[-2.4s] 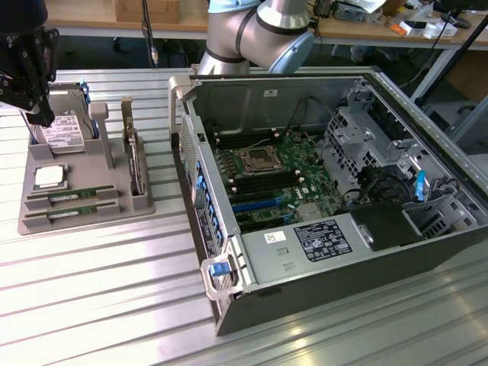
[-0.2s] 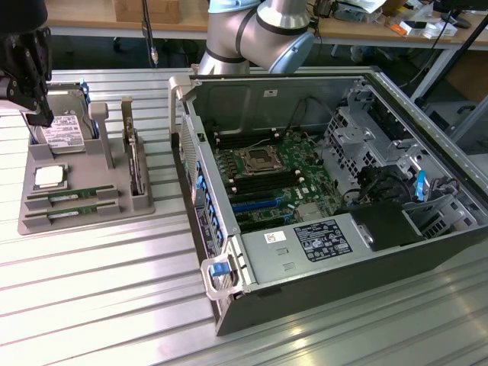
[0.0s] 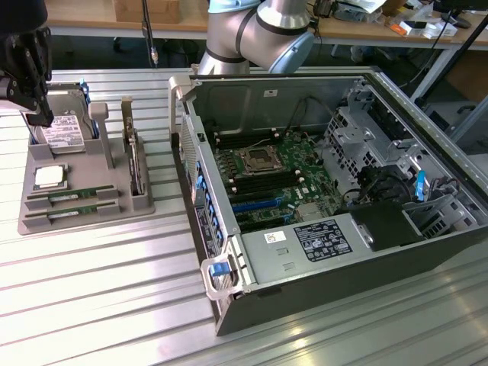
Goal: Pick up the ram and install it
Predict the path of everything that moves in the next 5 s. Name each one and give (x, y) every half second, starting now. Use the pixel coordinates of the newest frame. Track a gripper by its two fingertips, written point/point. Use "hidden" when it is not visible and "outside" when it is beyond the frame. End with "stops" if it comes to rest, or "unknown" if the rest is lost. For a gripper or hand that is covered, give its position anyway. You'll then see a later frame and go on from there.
gripper: (42, 122)/(42, 122) (43, 122)/(42, 122) (46, 115)/(39, 129) (46, 115)/(39, 129) (46, 117)/(40, 131) (48, 120)/(41, 135) (49, 122)/(43, 137) (49, 124)/(43, 139) (50, 126)/(44, 140) stops

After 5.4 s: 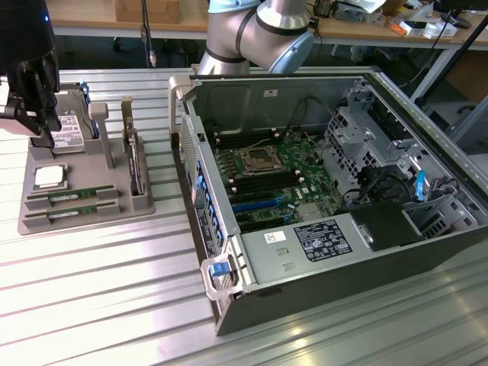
gripper: (52, 130)/(46, 144) (52, 131)/(46, 146) (53, 132)/(47, 147) (53, 134)/(47, 148) (56, 136)/(50, 151) (61, 138)/(55, 152) (62, 140)/(57, 155) (63, 142)/(58, 157) (64, 144)/(59, 159) stops

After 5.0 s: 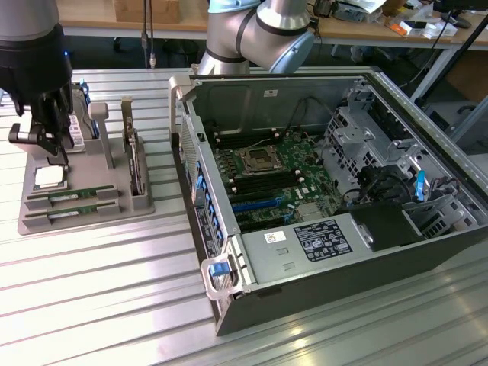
gripper: (65, 148)/(60, 162) (65, 149)/(61, 163) (66, 151)/(61, 165) (67, 153)/(62, 167) (68, 155)/(63, 169) (68, 156)/(63, 170) (68, 157)/(64, 171) (69, 158)/(64, 172) (69, 159)/(65, 173) stops

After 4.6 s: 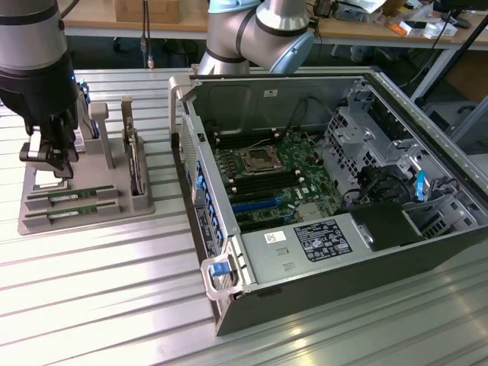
gripper: (70, 161)/(66, 175) (70, 162)/(66, 176) (71, 163)/(66, 177) (71, 164)/(67, 178) (72, 166)/(67, 179) (72, 166)/(68, 180) (73, 168)/(68, 182) (73, 169)/(69, 183) stops

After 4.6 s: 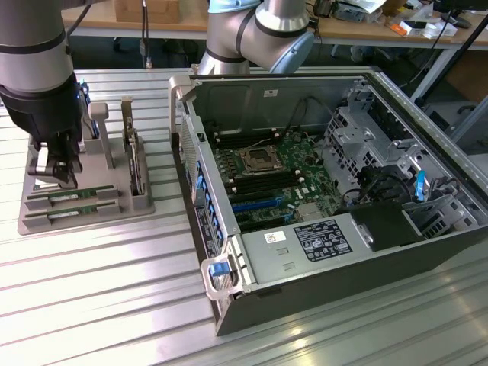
gripper: (74, 172)/(70, 186) (74, 173)/(70, 187) (75, 174)/(71, 188) (76, 175)/(72, 189) (76, 177)/(72, 190) (76, 178)/(73, 191) (77, 179)/(73, 193) (77, 180)/(74, 194) (78, 182)/(74, 196) stops

